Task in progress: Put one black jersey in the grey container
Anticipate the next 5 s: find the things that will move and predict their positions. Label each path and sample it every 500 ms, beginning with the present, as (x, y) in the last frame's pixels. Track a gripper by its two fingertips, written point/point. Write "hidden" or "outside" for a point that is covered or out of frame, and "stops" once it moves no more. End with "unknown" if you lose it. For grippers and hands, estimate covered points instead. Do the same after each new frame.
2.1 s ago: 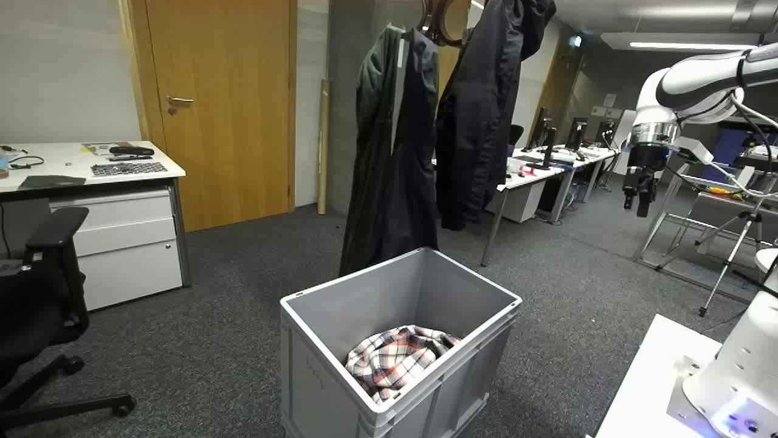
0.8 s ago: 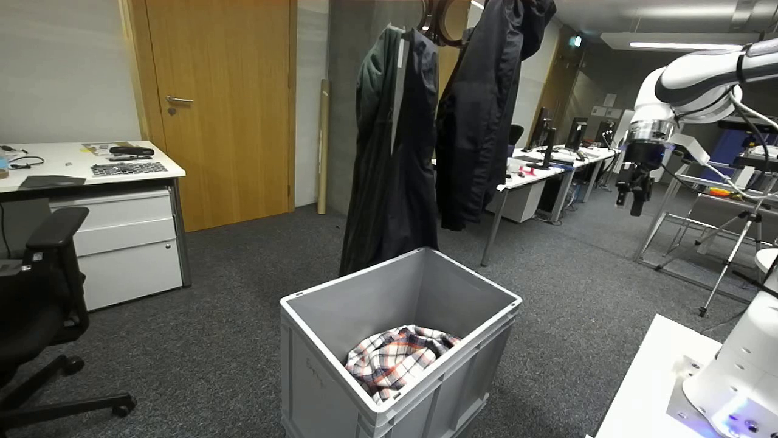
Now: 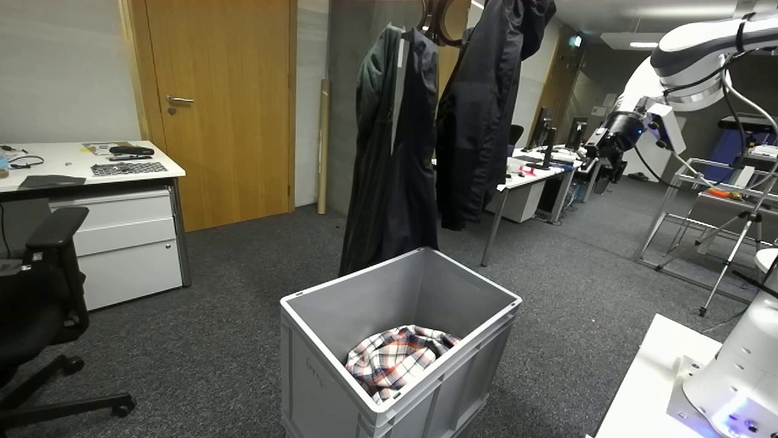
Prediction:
gripper: (598, 194)/(584, 175) (576, 178)/(561, 159) (553, 161)/(536, 142) (535, 138)/(516, 118) (527, 111)/(507, 93) (515, 90)/(495, 71) (505, 78)/(486, 60) (502, 79)/(483, 61) (502, 79)/(483, 61) (492, 73)/(472, 58) (480, 69)/(458, 56)

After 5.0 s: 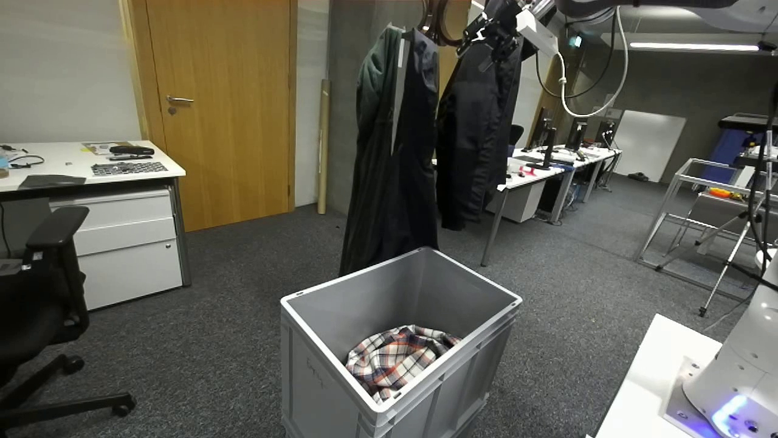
gripper: (480, 69)/(458, 56) (472, 61)/(450, 48) (467, 55)/(444, 43) (453, 53)/(430, 42) (447, 56)/(423, 46) (443, 61)/(420, 52) (432, 62)/(422, 58) (429, 54)/(428, 53) (430, 43)/(430, 43) (429, 32)/(429, 32) (427, 14)/(427, 14)

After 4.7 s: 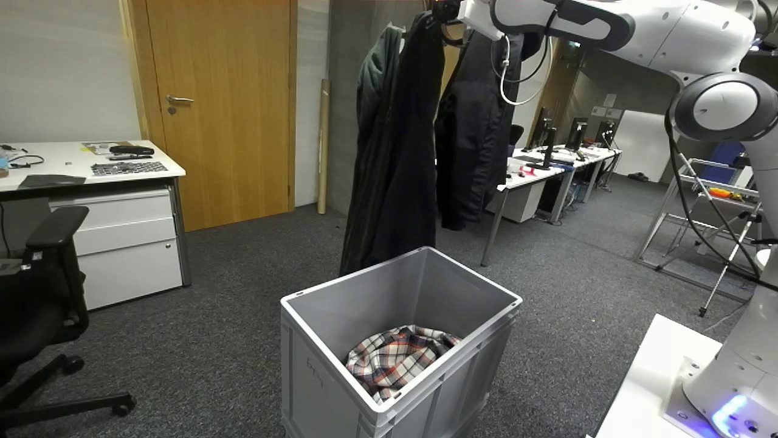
black jersey: (404, 156) (400, 151) (396, 147) (389, 146) (385, 148) (380, 150) (375, 151) (376, 151) (378, 151) (383, 150) (390, 148)
gripper: (429, 26)/(428, 26) (427, 10)/(426, 10) outside outside outside outside outside outside outside outside outside

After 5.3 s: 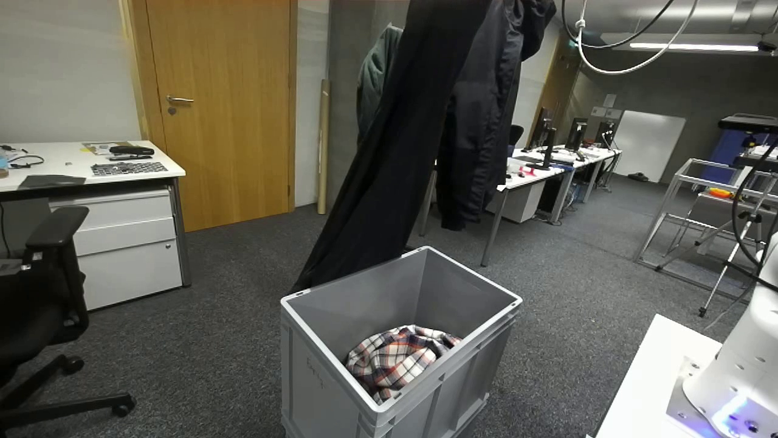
black jersey: (394, 147) (394, 147) (394, 147) (425, 163) (455, 180) (485, 194) (501, 190) (472, 184) (450, 187) (439, 193) (429, 198)

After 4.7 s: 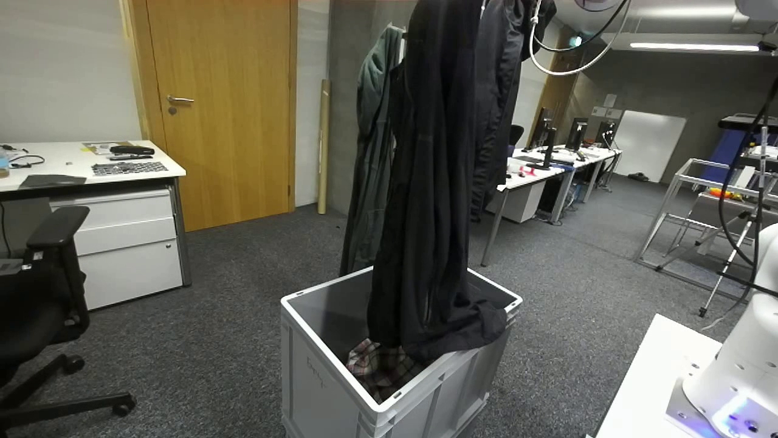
black jersey: (433, 196) (426, 200) (419, 208) (417, 212) (418, 214) (420, 216) (424, 218) (431, 222) (440, 226) (447, 232) (453, 237)
gripper: outside outside outside outside outside outside (461, 15)/(461, 14) (470, 39)/(470, 38) (484, 53)/(484, 53) (495, 65)/(495, 65) (501, 74)/(501, 74)

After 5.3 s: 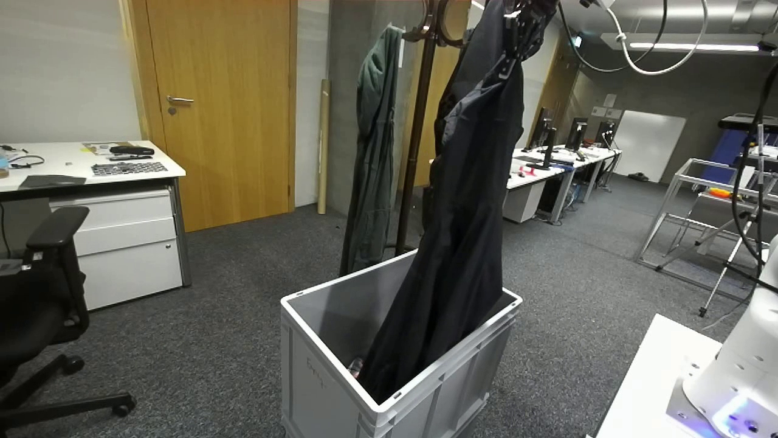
black jersey: (455, 238) (454, 239) (454, 252) (456, 267) (453, 279) (447, 289) (440, 292) (436, 293) (422, 305) (391, 341) (389, 356)
gripper: (504, 79)/(504, 79) (501, 79)/(501, 78) (500, 104)/(499, 104) (500, 137)/(499, 137) (497, 156)/(497, 156) (490, 175)/(489, 175) (481, 178)/(481, 178) (472, 184)/(472, 185) (470, 182)/(464, 185) (470, 169)/(456, 174) (470, 142)/(455, 143)

